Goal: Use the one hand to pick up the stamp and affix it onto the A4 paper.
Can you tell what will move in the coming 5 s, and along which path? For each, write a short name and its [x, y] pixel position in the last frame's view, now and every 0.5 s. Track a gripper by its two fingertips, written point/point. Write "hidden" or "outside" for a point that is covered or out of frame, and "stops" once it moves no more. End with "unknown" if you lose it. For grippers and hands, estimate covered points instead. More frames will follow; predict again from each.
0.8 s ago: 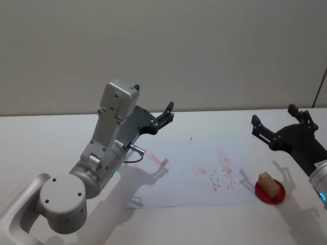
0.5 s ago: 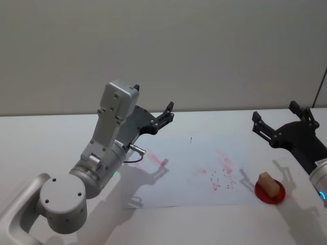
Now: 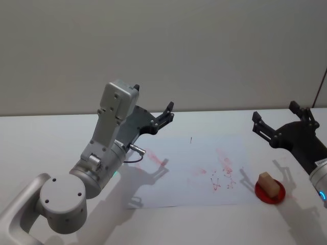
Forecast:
wooden stamp: [269, 185] [269, 185] [269, 185] [269, 185] [269, 185] [269, 185] [269, 185] [269, 185] [262, 176] [251, 161] [239, 145]
robot's right gripper: [255, 117]/[290, 106] [259, 120]/[294, 110] [289, 156]/[325, 148] [289, 175]/[321, 165] [269, 185]/[297, 172] [263, 189]/[290, 176] [257, 189]/[283, 176] [260, 186]/[275, 178] [265, 184]/[271, 181] [261, 173]/[267, 170] [238, 145]/[243, 141]

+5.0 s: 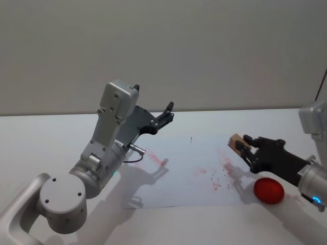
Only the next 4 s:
wooden stamp: [239, 145] [217, 156] [211, 164] [210, 168] [212, 149] [238, 129] [248, 145] [259, 160] [270, 176]
robot's right gripper: [238, 145]/[243, 141] [214, 154]/[218, 150] [208, 166]/[213, 162] [208, 169]/[212, 165] [210, 150]/[215, 146] [238, 129]/[243, 125] [270, 153]/[276, 150] [274, 165]/[280, 162] [269, 175]/[275, 172]

